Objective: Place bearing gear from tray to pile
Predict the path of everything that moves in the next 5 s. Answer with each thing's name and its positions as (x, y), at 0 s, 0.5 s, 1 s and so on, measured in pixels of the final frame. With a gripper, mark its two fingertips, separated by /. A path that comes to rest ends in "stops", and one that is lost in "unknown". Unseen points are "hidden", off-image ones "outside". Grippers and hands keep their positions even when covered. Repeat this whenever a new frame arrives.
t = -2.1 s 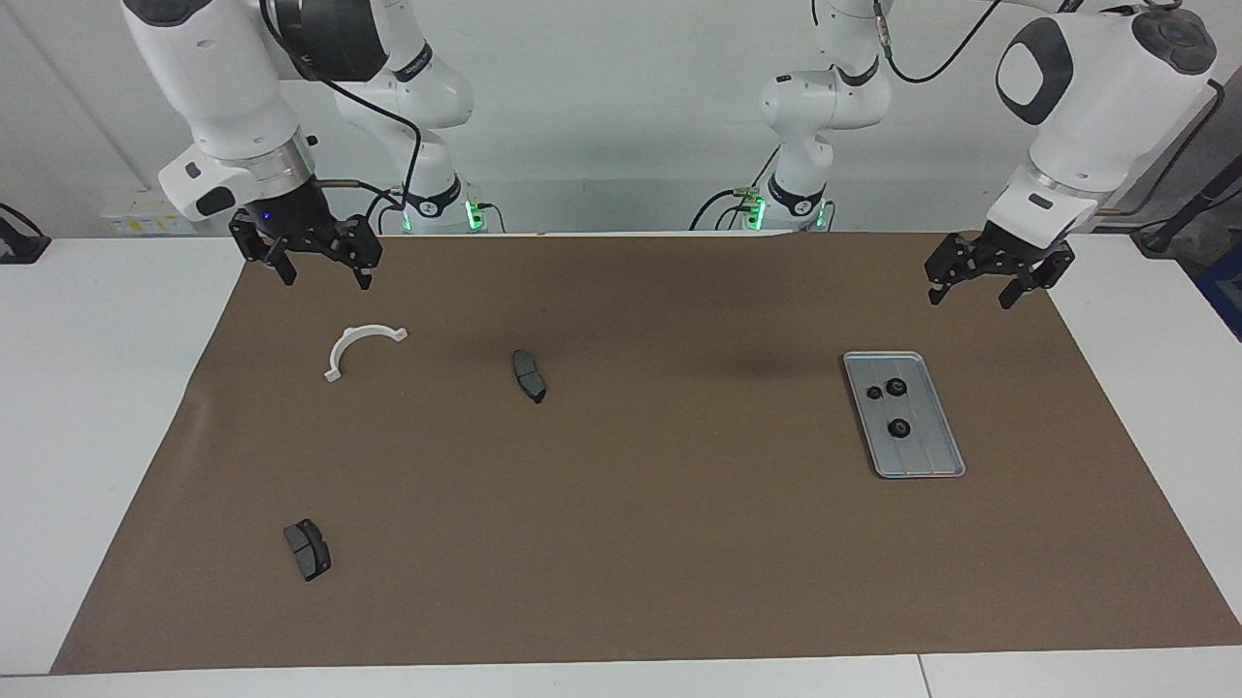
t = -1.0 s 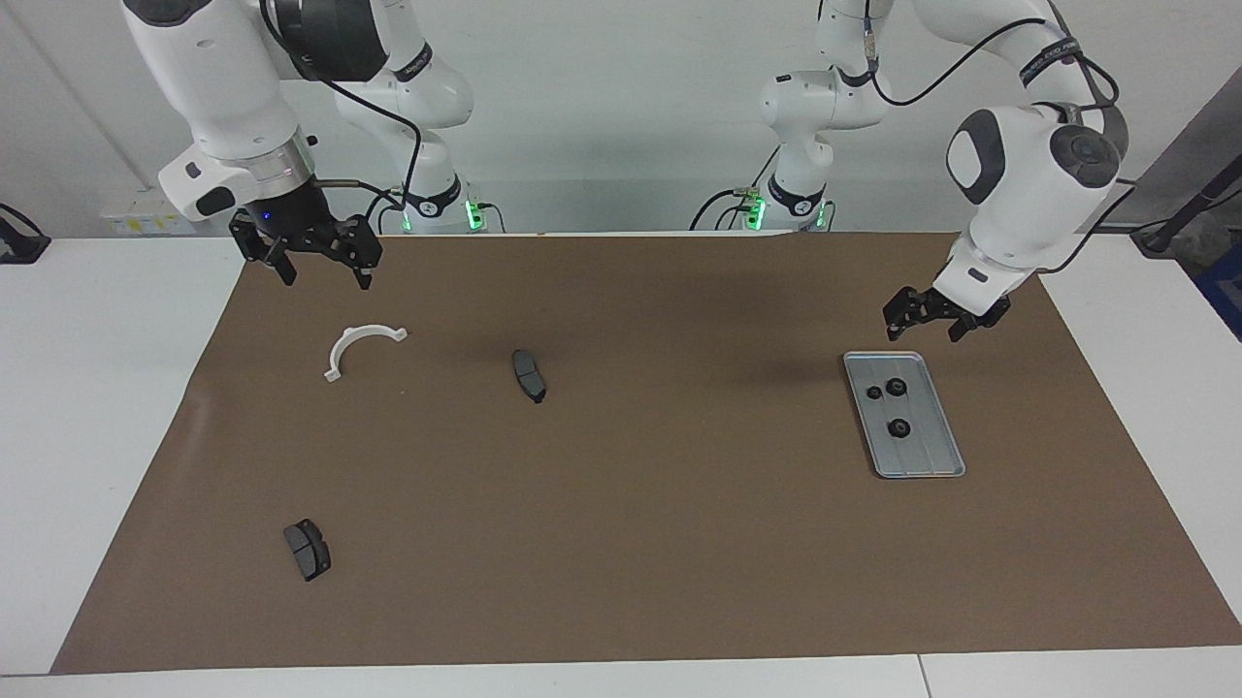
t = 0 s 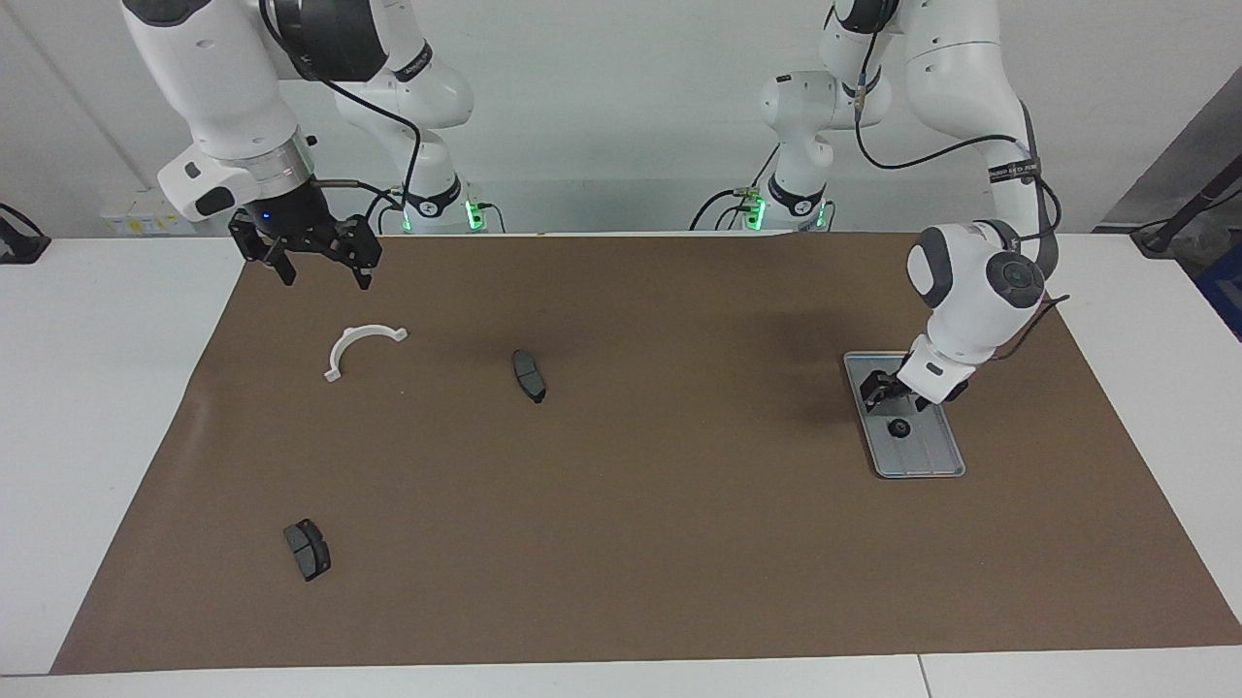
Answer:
black bearing gear: (898, 427) (898, 427) (898, 427) (898, 427) (898, 427) (898, 427) (892, 432) (835, 436) (737, 423) (681, 408) (670, 405)
robot's left gripper: (874, 410)/(921, 408) (878, 418)/(916, 417) (884, 428)/(919, 426) (893, 431)/(925, 429) (892, 432)/(919, 430) (895, 432)/(915, 431) (891, 437)/(911, 436) (838, 446)/(857, 441) (709, 423)/(726, 416) (650, 402)/(673, 394) (684, 419)/(724, 401)
robot's right gripper: (292, 279)/(361, 283) (292, 279)/(361, 283) (292, 279)/(361, 283) (292, 279)/(361, 283) (292, 279)/(361, 283) (292, 279)/(361, 283) (292, 279)/(361, 283) (292, 279)/(361, 283) (292, 279)/(361, 283) (292, 279)/(362, 284) (325, 297)/(394, 300)

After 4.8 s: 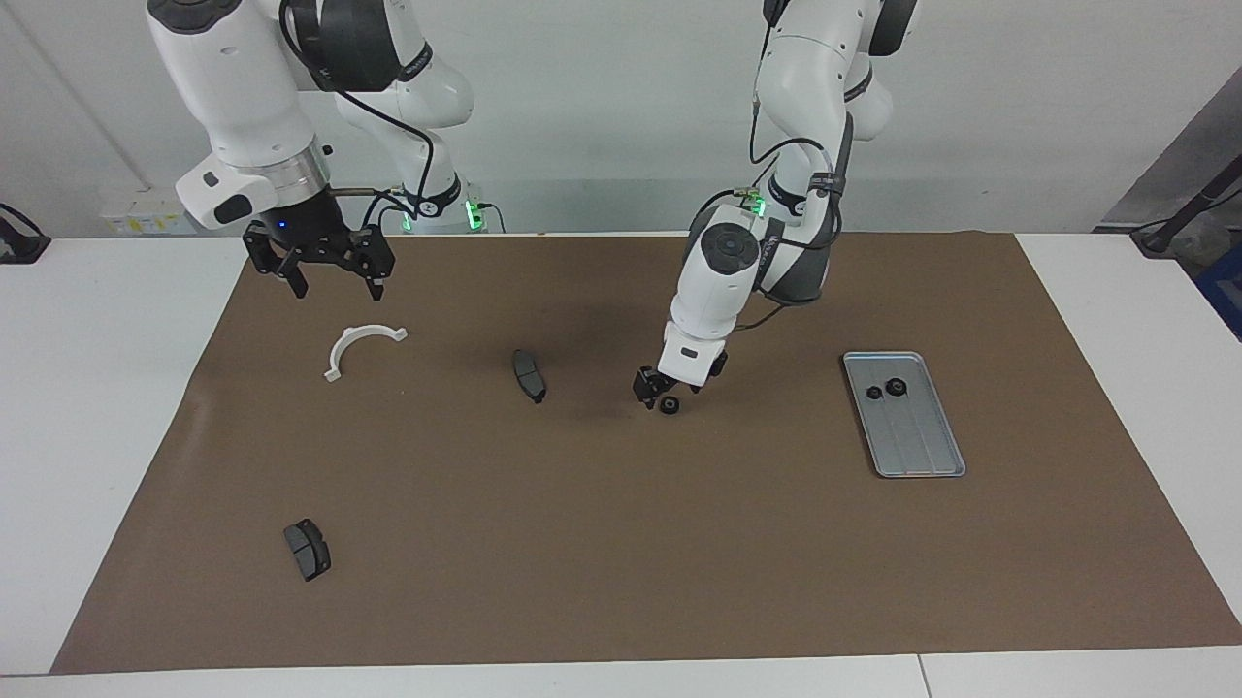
black bearing gear: (670, 405) (670, 405) (670, 405) (670, 405) (670, 405) (670, 405) (670, 405) (665, 405) (662, 407) (586, 400) (506, 394)
small black bearing gear: (873, 392) (873, 392) (873, 392) (873, 392) (873, 392) (873, 392) (873, 392) (872, 392) (880, 392) (851, 381) (793, 376)
robot's left gripper: (652, 408)/(693, 393) (782, 415)/(816, 401) (854, 405)/(888, 400) (863, 401)/(892, 397) (861, 399)/(888, 394) (861, 397)/(883, 393) (863, 396)/(880, 393) (868, 395)/(879, 393) (879, 399)/(890, 397) (894, 382)/(907, 379) (801, 379)/(814, 374)
robot's right gripper: (305, 292)/(375, 295) (405, 314)/(471, 315) (526, 356)/(586, 355) (594, 384)/(649, 382) (623, 404)/(675, 405) (635, 407)/(687, 407) (641, 411)/(683, 410) (647, 413)/(677, 412) (652, 414)/(672, 414) (610, 419)/(630, 420) (490, 396)/(511, 398)

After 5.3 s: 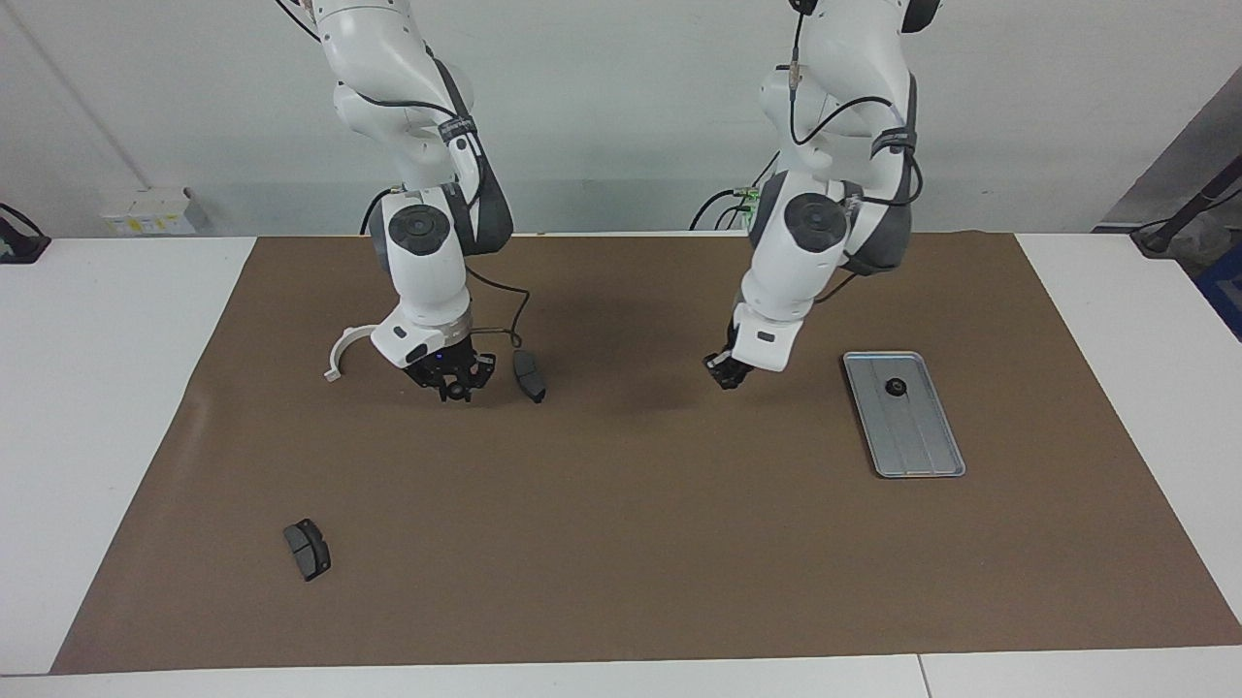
black bearing gear: (454, 392) (389, 398) (367, 409) stops
small black bearing gear: (724, 380) (667, 395) (665, 404) (666, 405) (666, 405) (666, 405) (666, 405) (666, 405) (666, 405) (666, 405) (632, 416)
robot's left gripper: (725, 387)/(737, 381) (656, 401)/(669, 395) (657, 407)/(692, 388) (798, 387)/(836, 371) (892, 379)/(932, 373) (908, 395)/(944, 390) (895, 394)/(927, 389) (886, 391)/(914, 387) (888, 390)/(911, 386) (891, 389)/(908, 386) (910, 393)/(927, 389)
robot's right gripper: (445, 398)/(466, 399) (372, 405)/(393, 404) (353, 414)/(373, 414) (347, 412)/(401, 412) (478, 392)/(532, 395) (577, 387)/(629, 390) (627, 410)/(672, 413) (645, 405)/(683, 406) (653, 410)/(679, 410) (659, 410)/(672, 410) (638, 421)/(652, 422)

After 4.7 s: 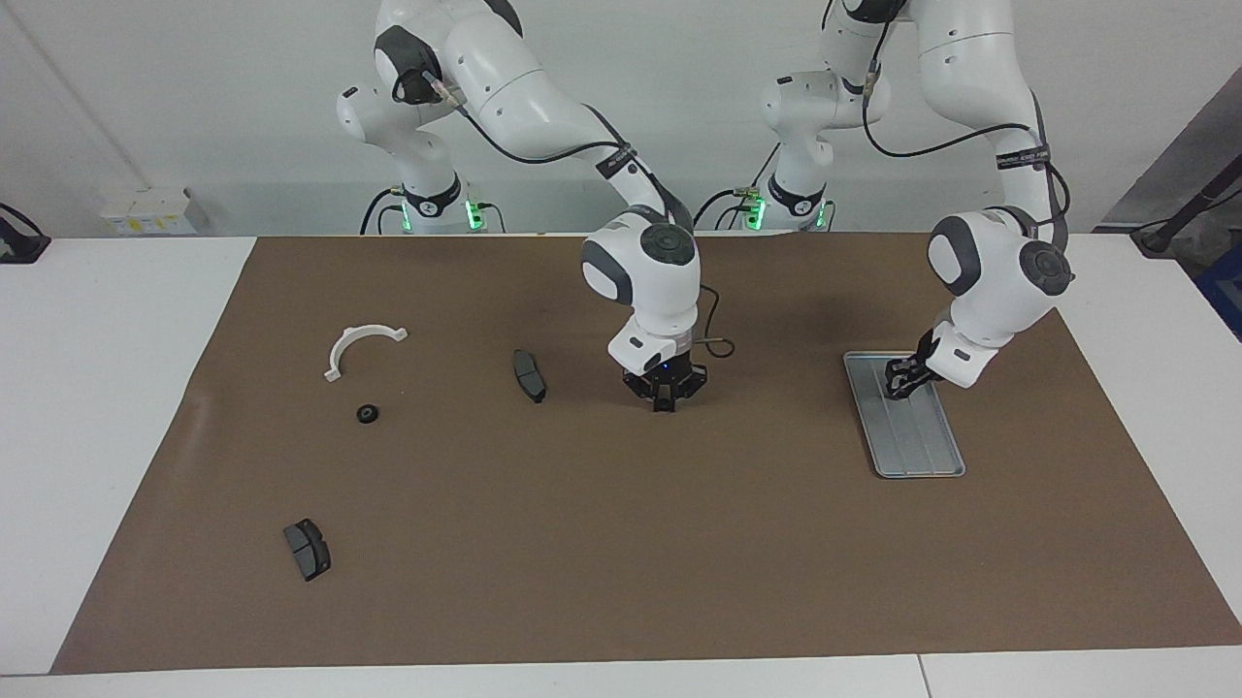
small black bearing gear: (666, 405) (614, 423) (497, 440) (450, 471) (431, 491) stops
black bearing gear: (897, 390) (908, 386) (792, 376) (706, 380) (668, 387) stops
robot's left gripper: (894, 392)/(911, 389) (905, 389)/(922, 385) (790, 383)/(807, 375) (684, 386)/(700, 379) (653, 391)/(688, 377) (758, 399)/(795, 381) (902, 354)/(946, 345) (933, 280)/(991, 275) (918, 272)/(983, 269) (912, 279)/(976, 276) (974, 273)/(1033, 263)
robot's right gripper: (658, 409)/(671, 410) (602, 427)/(615, 428) (491, 442)/(505, 443) (433, 473)/(448, 473) (420, 494)/(438, 494) (405, 486)/(458, 487) (513, 432)/(570, 434) (605, 387)/(660, 389) (635, 397)/(688, 399) (645, 394)/(692, 395) (655, 391)/(691, 391)

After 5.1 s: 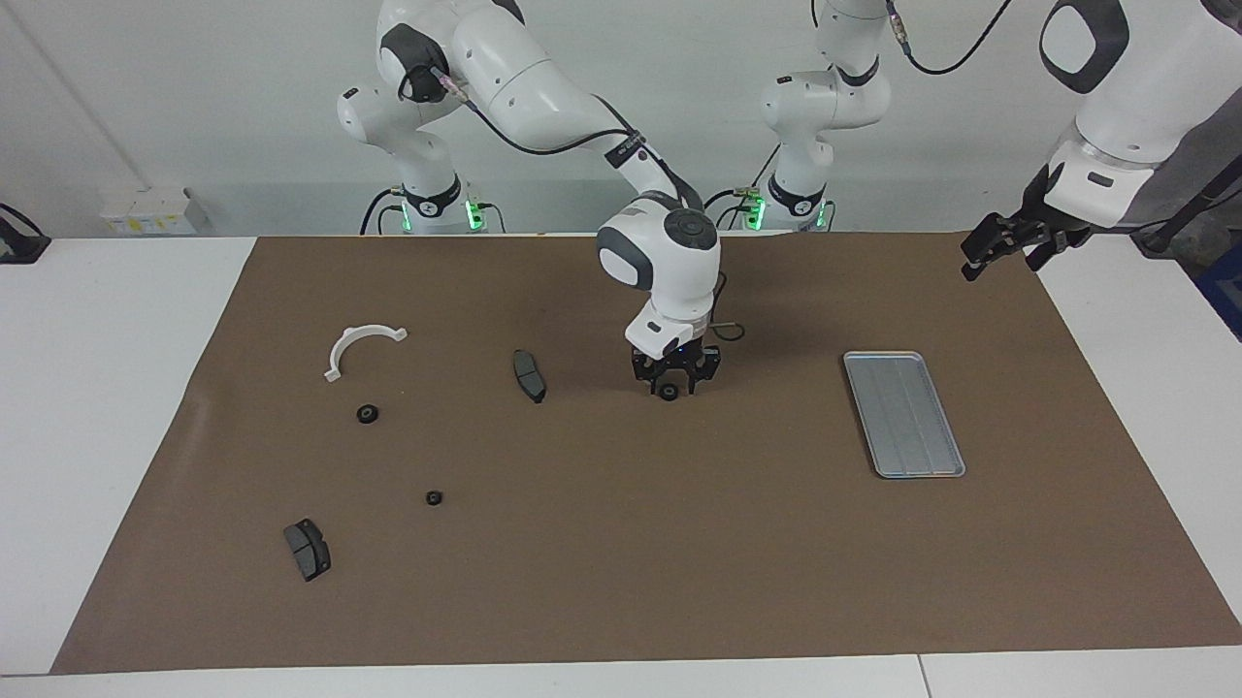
black bearing gear: (668, 392) (668, 392) (663, 389) (616, 386) (527, 381) (471, 381) (448, 385) stops
robot's right gripper: (655, 392)/(689, 392) (658, 394)/(682, 394) (661, 391)/(680, 391) (602, 387)/(622, 388) (511, 381)/(531, 380) (459, 384)/(479, 383) (430, 387)/(460, 385) (389, 372)/(447, 370) (316, 316)/(385, 319) (277, 276)/(347, 284) (270, 260)/(340, 269)

